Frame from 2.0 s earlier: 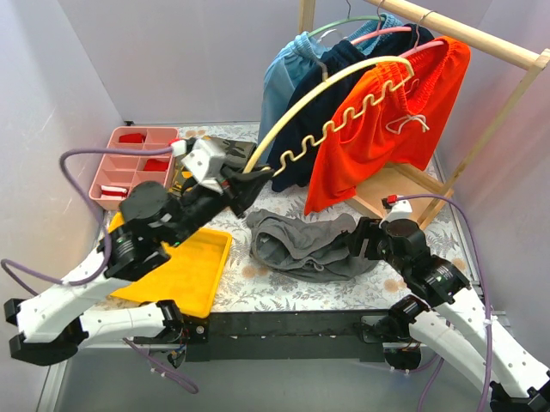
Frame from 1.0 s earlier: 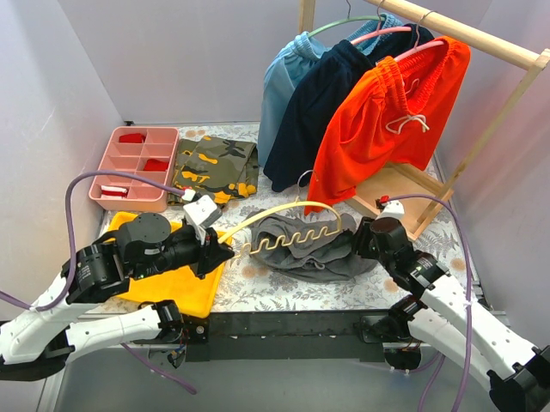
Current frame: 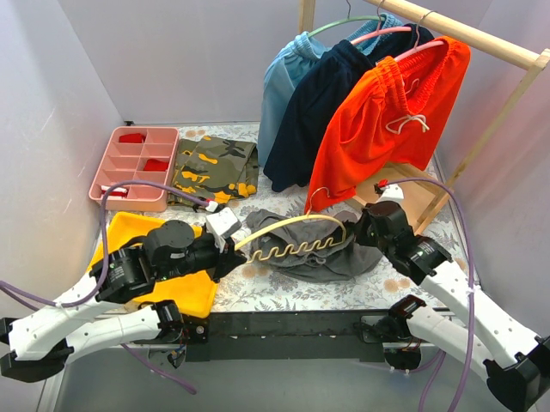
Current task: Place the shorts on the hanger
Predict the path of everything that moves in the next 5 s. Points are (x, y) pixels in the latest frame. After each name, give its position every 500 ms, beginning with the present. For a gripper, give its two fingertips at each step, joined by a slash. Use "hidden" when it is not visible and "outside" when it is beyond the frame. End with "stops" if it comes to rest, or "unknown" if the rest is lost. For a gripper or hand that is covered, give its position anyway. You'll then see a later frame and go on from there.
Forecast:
yellow hanger: (293, 234) (299, 221) (265, 203) (242, 202) (292, 220) (301, 228) (303, 228) (308, 232) (312, 235) (313, 240) (317, 246)
grey shorts: (314, 245) (319, 240) (313, 210) (299, 211) (320, 238) (320, 245) (320, 246) (321, 249) (320, 251) stops
robot's left gripper: (244, 255)/(247, 258) (255, 248)/(257, 251) (237, 243)/(239, 247) (199, 242)/(201, 246) (260, 251)/(262, 255) (271, 258)/(273, 262) (273, 256)/(275, 259) (276, 258)/(278, 261) (282, 256)/(285, 259) (283, 239)/(295, 251) (257, 247)/(272, 248)
robot's right gripper: (355, 226)/(355, 226) (351, 202)/(351, 202) (320, 181)/(320, 181) (298, 172)/(298, 172) (335, 206)/(335, 206) (339, 211)/(339, 211) (327, 207)/(338, 205) (316, 204)/(329, 200) (317, 202)/(325, 199) (329, 206)/(329, 206) (336, 212)/(336, 212)

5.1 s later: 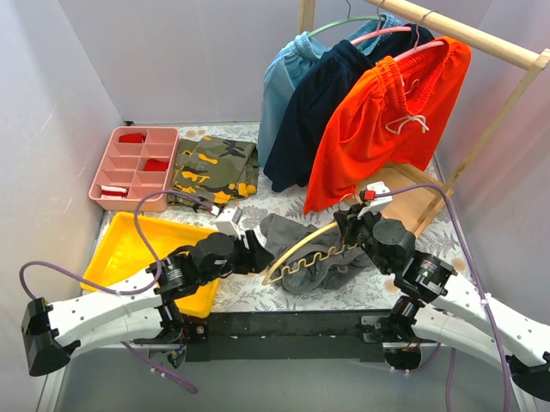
yellow hanger: (317, 246) (320, 248) (321, 245) (322, 239) (320, 225) (317, 211) (313, 205) (310, 195) (315, 194) (321, 199) (324, 197)
grey shorts: (318, 254) (318, 254) (319, 254) (320, 253) (318, 246) (315, 239) (310, 229) (309, 218) (314, 216) (320, 219) (322, 219)
robot's left gripper: (258, 255)/(273, 256) (272, 274)/(288, 276) (278, 271)/(289, 271) (269, 258)/(270, 257) (253, 247)/(255, 247) (247, 247)/(249, 247) (235, 231)/(237, 231) (253, 209)/(255, 209) (256, 196)/(269, 199) (245, 204)/(267, 223) (261, 212)/(279, 238)
robot's right gripper: (336, 212)/(336, 212) (339, 212)/(339, 212) (342, 210)/(342, 210) (347, 205)/(347, 205) (347, 184)/(347, 184) (348, 178)/(348, 178) (339, 171)/(339, 171) (328, 151)/(328, 151) (332, 157)/(332, 157) (339, 167)/(339, 167) (341, 163)/(341, 163)

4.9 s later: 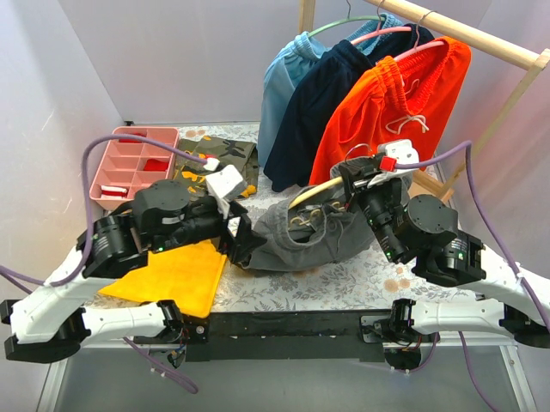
yellow hanger: (324, 197) (326, 197) (326, 196) (338, 198) (342, 204) (328, 206) (325, 201) (329, 192) (330, 188) (335, 182) (348, 173)
grey shorts: (322, 219) (323, 221) (323, 221) (333, 223) (337, 226) (325, 232) (319, 230) (322, 223) (322, 221) (326, 217) (338, 209)
robot's left gripper: (248, 212)/(268, 239) (272, 214)/(285, 237) (282, 220)/(291, 238) (295, 219)/(298, 224) (299, 225)/(302, 230) (292, 228)/(295, 233) (291, 223)/(294, 228) (295, 217)/(298, 222) (296, 213)/(300, 218) (302, 208)/(306, 213) (315, 198)/(319, 202)
robot's right gripper: (343, 163)/(343, 163) (341, 163)/(341, 163) (343, 162)/(343, 162) (352, 162)/(352, 162) (354, 171)/(368, 168) (352, 183)/(379, 177) (351, 211)/(377, 208) (352, 208)/(376, 207) (345, 193)/(370, 192) (347, 186)/(369, 185) (345, 189)/(359, 187)

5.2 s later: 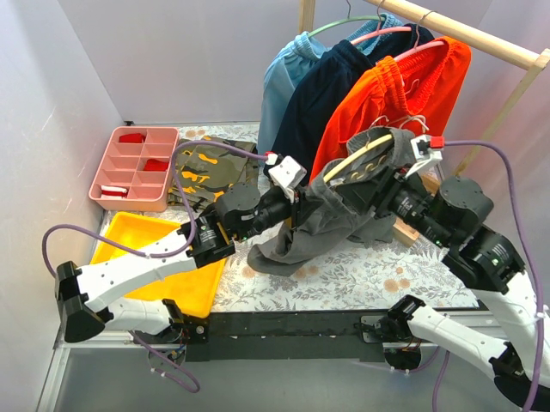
yellow hanger: (352, 169) (361, 165) (367, 158) (376, 151) (377, 149) (377, 141) (408, 121) (417, 106) (429, 88) (439, 79) (446, 84)
grey shorts: (342, 206) (347, 202) (355, 195) (369, 183) (370, 182) (372, 176) (389, 167) (394, 158) (399, 143) (405, 137) (410, 142)
robot's left gripper: (319, 196)/(323, 200) (330, 192)/(334, 196) (334, 189)/(338, 193) (337, 186)/(347, 195) (314, 172)/(330, 191) (298, 167)/(315, 186) (295, 168)/(313, 187) (295, 170)/(313, 189) stops
robot's right gripper: (336, 185)/(349, 184) (324, 176)/(337, 177) (333, 172)/(333, 172) (337, 172)/(337, 172) (334, 175)/(334, 175) (341, 162)/(341, 162) (370, 139)/(370, 139) (379, 121)/(379, 121) (385, 101)/(385, 101) (393, 89)/(393, 89) (401, 90)/(401, 90)

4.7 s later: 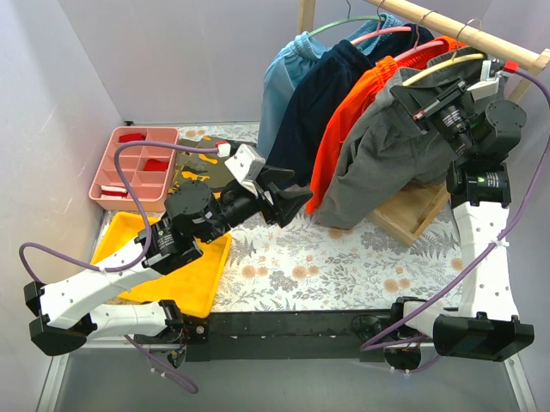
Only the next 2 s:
yellow hanger: (442, 80) (450, 88) stops
grey shorts: (407, 137) (412, 146) stops
robot's left gripper: (295, 173)/(313, 192) (295, 173)/(312, 192) (281, 166)/(308, 189) (250, 187)/(284, 192) (231, 231)/(261, 225)
robot's right gripper: (396, 87)/(396, 87) (403, 92)/(403, 92) (408, 102)/(416, 109) (323, 155)/(337, 153) (288, 228)/(310, 220)

